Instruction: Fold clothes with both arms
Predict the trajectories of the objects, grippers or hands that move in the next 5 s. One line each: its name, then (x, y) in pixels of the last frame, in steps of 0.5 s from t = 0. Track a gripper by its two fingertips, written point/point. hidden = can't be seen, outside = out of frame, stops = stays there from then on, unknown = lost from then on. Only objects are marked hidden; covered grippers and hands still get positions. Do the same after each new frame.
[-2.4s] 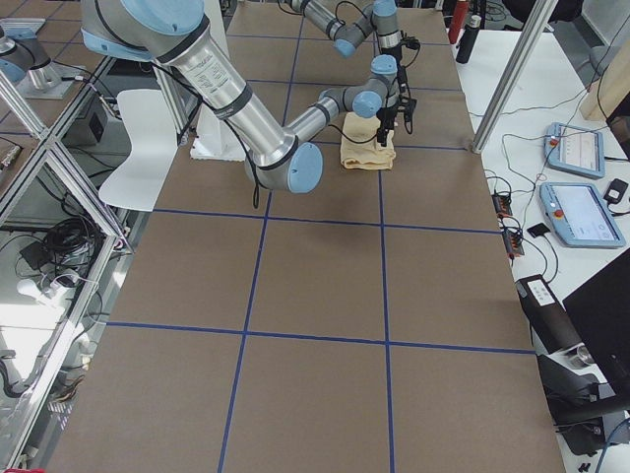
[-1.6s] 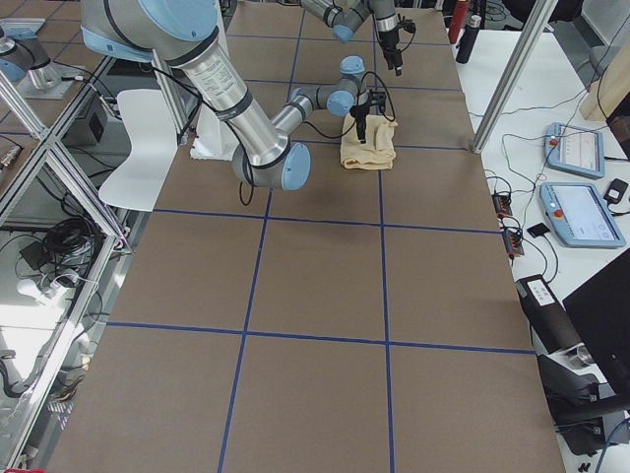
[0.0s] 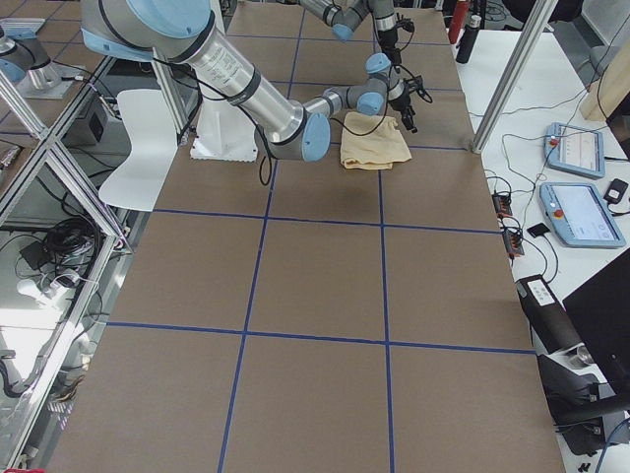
robot's left gripper: (390, 68)/(397, 74) (393, 59)/(399, 66) (390, 37)/(391, 45) (387, 11)/(383, 21) outside/(379, 1) outside outside outside stops
robot's right gripper: (412, 117)/(414, 133) (411, 120)/(415, 135) (405, 146)/(410, 162) (392, 192)/(400, 212) (375, 241)/(387, 268) (368, 274)/(376, 304) (349, 298)/(351, 332) (341, 304)/(341, 339) (338, 304)/(337, 339) stops

